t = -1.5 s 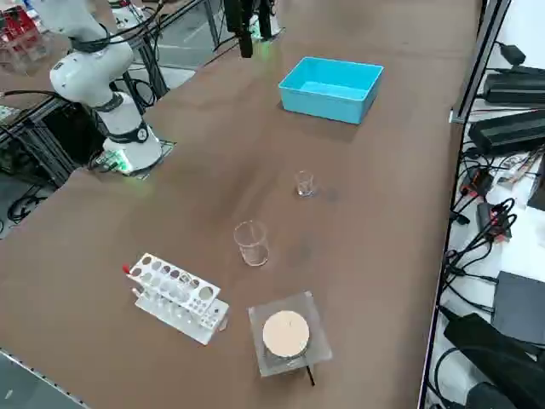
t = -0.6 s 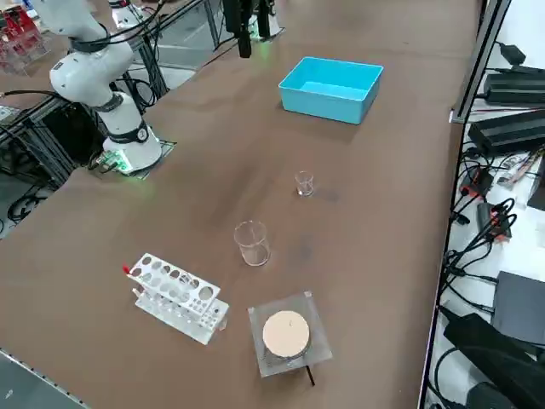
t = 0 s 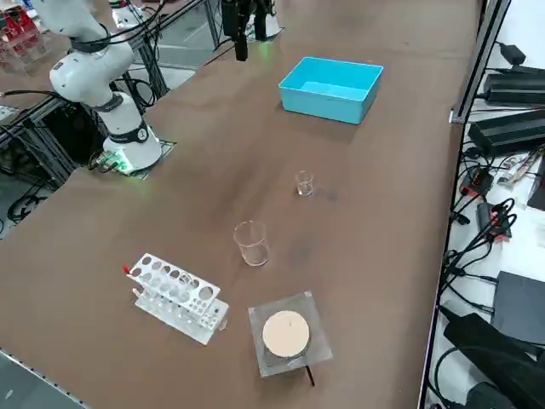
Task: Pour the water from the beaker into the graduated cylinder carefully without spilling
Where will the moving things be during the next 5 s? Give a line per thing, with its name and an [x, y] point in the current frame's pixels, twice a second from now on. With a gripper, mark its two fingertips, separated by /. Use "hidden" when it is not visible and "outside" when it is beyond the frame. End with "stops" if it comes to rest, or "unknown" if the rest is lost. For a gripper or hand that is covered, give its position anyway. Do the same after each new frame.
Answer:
gripper: [242, 60]/[261, 40] [232, 61]/[252, 42] [210, 62]/[239, 50] [220, 70]/[251, 75] [253, 97]/[282, 109] [273, 125]/[301, 137] [289, 144]/[318, 151] [296, 162]/[324, 169] [293, 171]/[321, 179] [291, 178]/[318, 186] [289, 179]/[317, 187]

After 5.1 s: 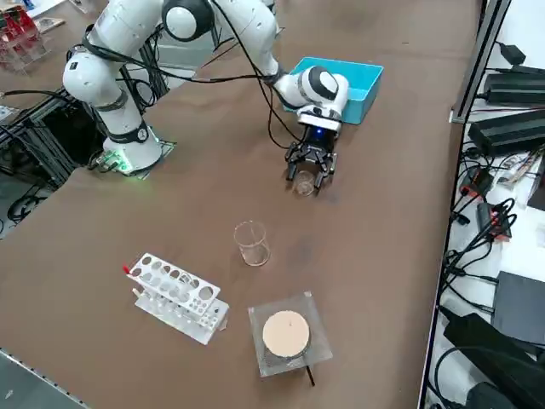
small glass beaker: [304, 183] [302, 183] [300, 180] [302, 165] [290, 171] [274, 184] [261, 194] [255, 198] [251, 201] [248, 204] [245, 206]
gripper: [289, 180]/[316, 188] [288, 184]/[311, 192] [290, 184]/[307, 190] [291, 168]/[310, 175] [276, 171]/[297, 179] [256, 196]/[278, 204] [248, 199]/[270, 206] [245, 200]/[268, 205] [239, 205]/[262, 208] [234, 209]/[258, 210] [232, 211]/[255, 212]

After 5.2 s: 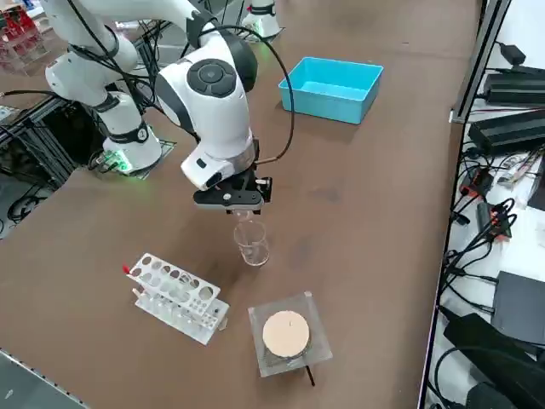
small glass beaker: [244, 208] [246, 206] [248, 204] [256, 194] [269, 175] [285, 156] [296, 159] [302, 164] [304, 172] [306, 180] [307, 181]
gripper: [232, 211]/[256, 212] [233, 211]/[256, 212] [236, 208]/[259, 208] [241, 202]/[265, 203] [256, 181]/[279, 185] [271, 160]/[293, 166] [288, 159]/[309, 163] [293, 174]/[312, 175] [297, 184]/[315, 185] [297, 188]/[316, 188] [294, 185]/[323, 185]

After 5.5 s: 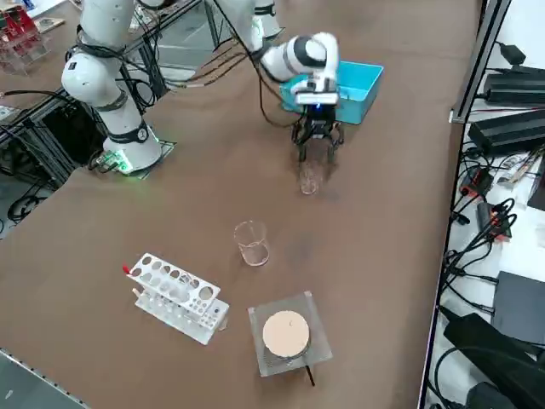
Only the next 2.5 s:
gripper: [301, 164]/[330, 165] [307, 122]/[337, 125] [293, 103]/[323, 106] [279, 84]/[306, 82] [264, 71]/[286, 56] [252, 64]/[268, 44]

